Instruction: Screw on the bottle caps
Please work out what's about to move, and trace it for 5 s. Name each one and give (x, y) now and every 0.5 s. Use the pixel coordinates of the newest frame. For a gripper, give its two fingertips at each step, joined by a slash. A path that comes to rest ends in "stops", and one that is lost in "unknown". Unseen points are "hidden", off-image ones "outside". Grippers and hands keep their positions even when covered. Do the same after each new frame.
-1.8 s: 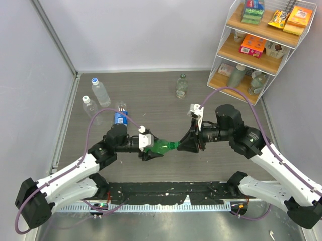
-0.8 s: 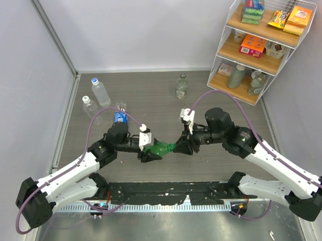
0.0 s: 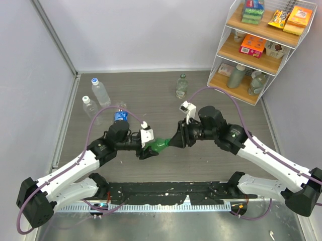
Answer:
green plastic bottle: (157, 146) (156, 146) (157, 147) (159, 148) (162, 147) (164, 147) stops
robot's left gripper: (158, 142)/(159, 153) (157, 139)/(159, 149) (163, 145)/(163, 157) (165, 142)/(166, 154) (164, 133)/(168, 144) (170, 124)/(175, 135) (171, 146)/(168, 159) (172, 146)/(167, 158) (172, 148)/(166, 160) stops
robot's right gripper: (169, 144)/(172, 142) (167, 138)/(171, 136) (171, 150)/(172, 145) (169, 143)/(172, 140) (167, 130)/(171, 128) (174, 134)/(183, 123) (184, 155)/(183, 136) (176, 153)/(172, 135) (174, 153)/(169, 136) (172, 154)/(168, 141) (171, 152)/(168, 144)

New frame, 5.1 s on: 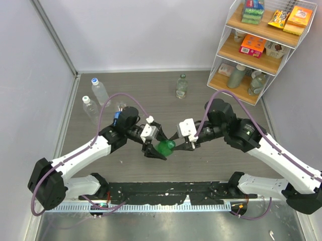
green plastic bottle: (165, 148) (163, 138) (166, 131) (166, 133) (162, 143) (161, 148) (162, 149) (160, 145) (156, 134) (153, 126) (155, 128)
green bottle cap: (171, 145) (170, 132) (172, 123) (173, 125) (169, 138) (168, 145) (170, 146) (169, 141) (163, 127) (158, 117) (161, 120)
robot's left gripper: (172, 146)/(167, 158) (165, 132)/(168, 144) (163, 127)/(169, 137) (167, 125)/(173, 136) (167, 137)/(167, 150) (168, 146)/(165, 159) (168, 147)/(165, 159) (167, 142)/(165, 154) (155, 129)/(160, 140) (149, 119)/(157, 128) (156, 122)/(163, 133)
robot's right gripper: (171, 149)/(169, 141) (168, 132)/(171, 126) (171, 123)/(176, 122) (175, 129)/(188, 120) (182, 151)/(183, 132) (173, 153)/(171, 134) (169, 149)/(168, 139) (169, 146)/(168, 138) (160, 131)/(163, 125) (156, 118)/(161, 115) (160, 132)/(168, 116)

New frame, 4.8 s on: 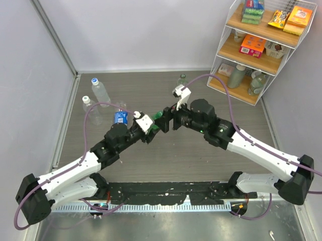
green plastic bottle: (153, 124) (157, 137) (159, 146) (159, 147) (160, 141) (160, 131) (159, 127) (162, 126) (164, 128) (182, 114) (198, 110)
green bottle cap: (159, 114) (165, 132) (169, 144) (168, 145) (167, 135) (165, 125) (164, 119) (167, 118) (169, 119) (185, 104) (199, 97)
robot's left gripper: (152, 118)/(160, 128) (161, 135)/(163, 147) (164, 143)/(163, 156) (164, 145)/(162, 158) (161, 136)/(164, 148) (156, 126)/(163, 137) (154, 123)/(163, 132) (160, 122)/(169, 131) (160, 122)/(172, 136) (147, 120)/(162, 132) (132, 130)/(151, 128)
robot's right gripper: (154, 121)/(165, 113) (172, 150)/(171, 129) (170, 151)/(165, 136) (169, 149)/(166, 142) (166, 138)/(166, 131) (162, 128)/(166, 124) (162, 122)/(166, 120) (161, 125)/(169, 120) (166, 123)/(171, 120) (181, 110)/(187, 108) (198, 106)/(204, 105)

